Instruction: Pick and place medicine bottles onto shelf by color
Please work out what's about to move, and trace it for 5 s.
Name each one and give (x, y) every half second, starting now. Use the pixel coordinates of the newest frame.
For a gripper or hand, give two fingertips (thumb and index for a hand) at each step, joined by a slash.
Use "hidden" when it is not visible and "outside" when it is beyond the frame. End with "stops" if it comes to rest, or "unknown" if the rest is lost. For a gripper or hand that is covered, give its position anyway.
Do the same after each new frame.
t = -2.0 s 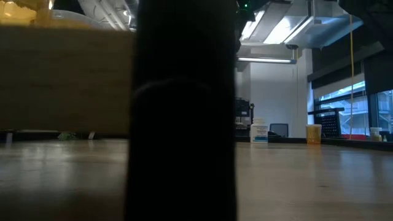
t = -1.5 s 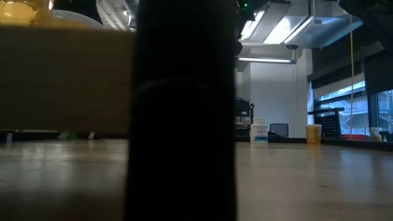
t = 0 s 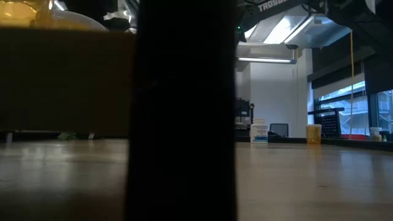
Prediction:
wooden shelf with black frame: (138, 98) (138, 98) (138, 98) (138, 98) (138, 98) (138, 98) (138, 98) (138, 98) (138, 98) (131, 98) (120, 99)
left gripper: (126, 61)/(114, 61) (126, 65)/(112, 65) (126, 68)/(111, 68) (126, 70)/(111, 70) stops
right gripper: (201, 83)/(205, 83) (205, 97)/(209, 97) (208, 109)/(211, 110) (209, 118)/(212, 118) (210, 122)/(213, 123) (210, 129)/(214, 129) (209, 133)/(213, 134) stops
human hand: outside outside outside outside outside (267, 26)/(243, 5) (252, 41)/(228, 12) (244, 49)/(221, 15) (245, 48)/(221, 15) (241, 45)/(216, 14) (236, 43)/(212, 12)

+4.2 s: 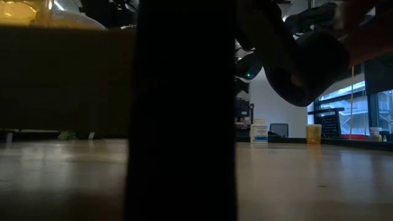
wooden shelf with black frame: (138, 98) (127, 98) (115, 100) (103, 102) (93, 103) (89, 103) stops
left gripper: (126, 71)/(111, 71) (126, 71)/(111, 71) (128, 73)/(114, 73) (130, 75)/(117, 75) (135, 79)/(123, 79) (143, 84)/(132, 84) (155, 85)/(144, 85) (150, 95)/(139, 95) (161, 109)/(150, 109) (173, 123)/(162, 123) (176, 128)/(165, 128)
right gripper: (209, 135)/(212, 136) (207, 135)/(210, 135) (207, 134)/(211, 135) (209, 134)/(213, 134) (208, 125)/(212, 126) (205, 106)/(209, 106) (205, 81)/(208, 82) (214, 69)/(217, 71) (222, 61)/(224, 63) stops
human hand: (246, 48)/(221, 15) (238, 44)/(213, 13) outside outside outside outside outside outside outside outside outside

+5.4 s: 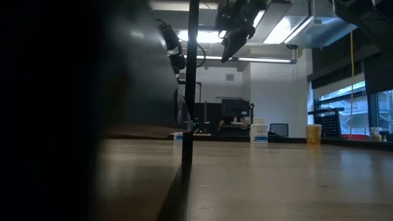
left gripper: (176, 129)/(165, 129) (175, 129)/(164, 129) (176, 130)/(165, 130) (179, 131)/(168, 131) (181, 132)/(170, 132) (184, 132)/(173, 132) (185, 133)/(174, 133) (185, 132)/(176, 132) (185, 131)/(177, 131) (185, 131)/(177, 131) (179, 126)/(172, 126)
right gripper: (221, 62)/(223, 63) (221, 62)/(222, 63) (220, 62)/(222, 63) (219, 61)/(221, 63) (217, 60)/(219, 62) (215, 59)/(218, 61) (211, 57)/(214, 59) stops

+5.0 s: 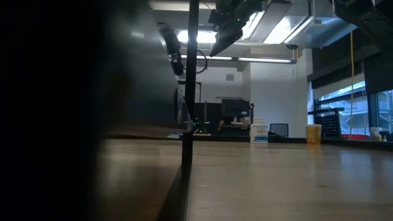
left gripper: (179, 126)/(172, 126) (170, 110)/(162, 110) (155, 92)/(147, 92) (143, 74)/(134, 74) (132, 57)/(124, 57) outside outside outside outside outside outside
right gripper: (209, 56)/(212, 57) (209, 56)/(211, 57) (209, 55)/(210, 57) (208, 55)/(210, 56) (208, 55)/(210, 56) (208, 55)/(210, 56) (206, 49)/(208, 52) (203, 31)/(205, 34) (200, 18)/(202, 22) (197, 17)/(200, 20) (195, 17)/(198, 20)

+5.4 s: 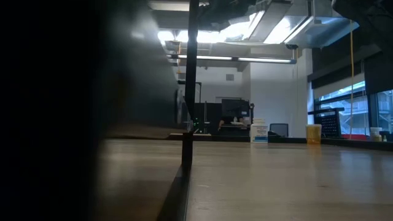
right gripper: (193, 17)/(196, 20) (193, 17)/(196, 20) (193, 17)/(196, 20) (193, 17)/(196, 20) (193, 17)/(196, 20) (193, 17)/(196, 20) (193, 17)/(196, 20) (193, 17)/(196, 20) (192, 18)/(195, 21) (193, 21)/(196, 24) (207, 27)/(210, 29)

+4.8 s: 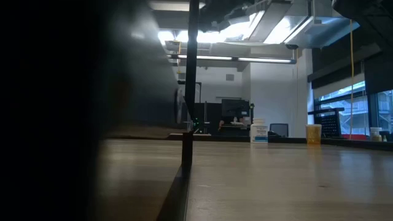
right gripper: (193, 23)/(196, 26) (229, 32)/(232, 34) (247, 25)/(250, 27) (284, 6)/(289, 7) outside outside outside outside outside outside outside

